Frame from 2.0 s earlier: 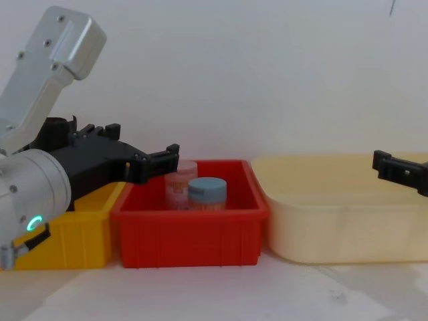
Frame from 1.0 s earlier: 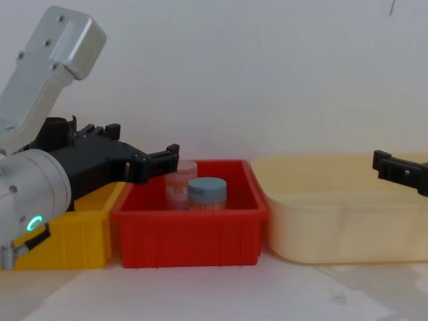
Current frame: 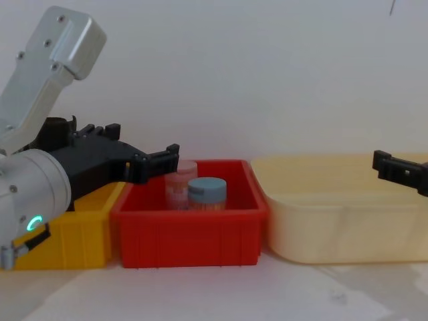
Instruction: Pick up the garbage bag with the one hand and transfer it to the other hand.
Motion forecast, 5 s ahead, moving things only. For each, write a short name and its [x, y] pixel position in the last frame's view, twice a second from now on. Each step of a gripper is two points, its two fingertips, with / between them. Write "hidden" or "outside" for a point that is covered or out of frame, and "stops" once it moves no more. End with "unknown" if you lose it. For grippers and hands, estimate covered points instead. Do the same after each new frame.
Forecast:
left gripper: [175, 156]/[115, 134] [175, 156]/[115, 134] [177, 139]/[116, 118] [146, 80]/[79, 59] [53, 64]/[0, 51] [2, 75]/[0, 64] [15, 112]/[0, 97] [28, 135]/[0, 121] [34, 142]/[0, 134] [50, 142]/[11, 137] [72, 139]/[29, 134]
right gripper: [377, 161]/[427, 150] [377, 161]/[427, 150] [374, 158]/[427, 146] [326, 110]/[389, 96] [255, 76]/[316, 56] [203, 80]/[259, 52] [188, 107]/[237, 72] [183, 118]/[228, 81] [184, 116]/[228, 80] [185, 115]/[228, 80] [188, 116]/[230, 83]

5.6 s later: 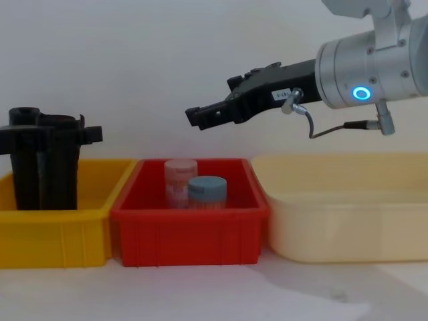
black garbage bag roll: [59, 181] [64, 181] [66, 181] [68, 181] [69, 181] [92, 188] [80, 198] [74, 203] stops
left gripper: [99, 134]/[50, 130] [108, 139]/[64, 135] [111, 141]/[68, 137] [112, 142]/[70, 138] [113, 142]/[71, 138] [113, 142]/[76, 140] stops
right gripper: [191, 117]/[232, 86] [184, 125]/[224, 94] [174, 140]/[214, 109] [164, 157]/[203, 125] [165, 175]/[201, 142] [173, 188]/[207, 156] [179, 195]/[211, 165] [182, 199]/[213, 170] [184, 200]/[213, 174] [185, 202]/[214, 179] [186, 202]/[214, 179]

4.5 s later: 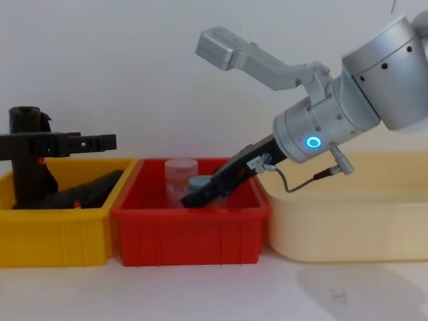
toothpick jar with blue lid: [207, 210] [207, 210] [208, 209] [209, 208] [209, 208] [208, 207] [206, 197] [210, 160] [254, 129] [299, 99] [317, 112]
right gripper: [185, 202]/[214, 179] [186, 202]/[214, 179] [187, 201]/[212, 182] [189, 200]/[209, 185] [189, 200]/[209, 185] [189, 199]/[209, 185] [187, 188]/[207, 174] [192, 144]/[211, 133] [237, 113]/[256, 105] [283, 83]/[302, 76] [311, 69]/[336, 60]

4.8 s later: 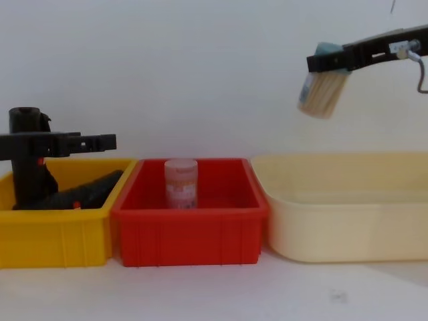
toothpick jar with blue lid: [325, 80] [306, 158] [294, 205] stops
left gripper: [113, 142]/[76, 140] [113, 142]/[76, 140] [108, 138]/[69, 135] [94, 127]/[50, 123] [74, 126]/[34, 123] [51, 128]/[19, 125] [29, 129]/[3, 127] [36, 130]/[8, 128] [51, 131]/[18, 128] [61, 133]/[25, 129] [59, 134]/[30, 130]
right gripper: [310, 64]/[329, 59] [312, 75]/[346, 62] [314, 83]/[356, 65] stops

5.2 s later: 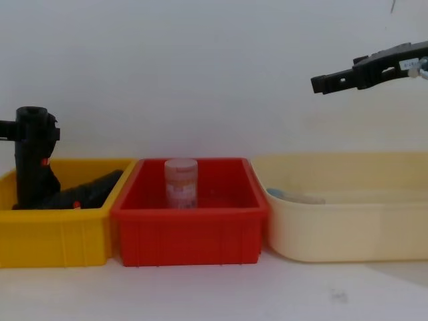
black garbage bag roll with loose flap: [35, 165] [35, 165] [45, 149] [54, 134] [68, 116] [101, 83] [134, 51] [144, 45] [146, 43] stops
left gripper: [58, 134]/[33, 130] [56, 134]/[35, 130] [63, 119]/[42, 115] [70, 103]/[50, 99] [82, 83]/[61, 80] [109, 46]/[90, 47] [137, 10]/[119, 13] [148, 5]/[128, 8] [150, 3]/[131, 6] stops
right gripper: [315, 84]/[356, 66] [315, 84]/[356, 66] [315, 84]/[356, 66] [315, 84]/[356, 66] [313, 82]/[354, 64] [301, 72]/[342, 55] [290, 62]/[330, 47] [274, 63]/[315, 47] [253, 72]/[297, 53] [221, 64]/[266, 44] [195, 60]/[240, 39]

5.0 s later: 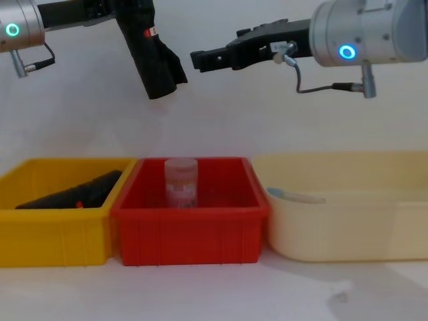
right gripper: [195, 60]/[240, 39] [173, 63]/[219, 42] [152, 66]/[198, 45] [132, 68]/[178, 48] [124, 68]/[170, 48] [123, 72]/[170, 52] [124, 74]/[168, 55] [130, 72]/[164, 57] [134, 70]/[159, 60] stops

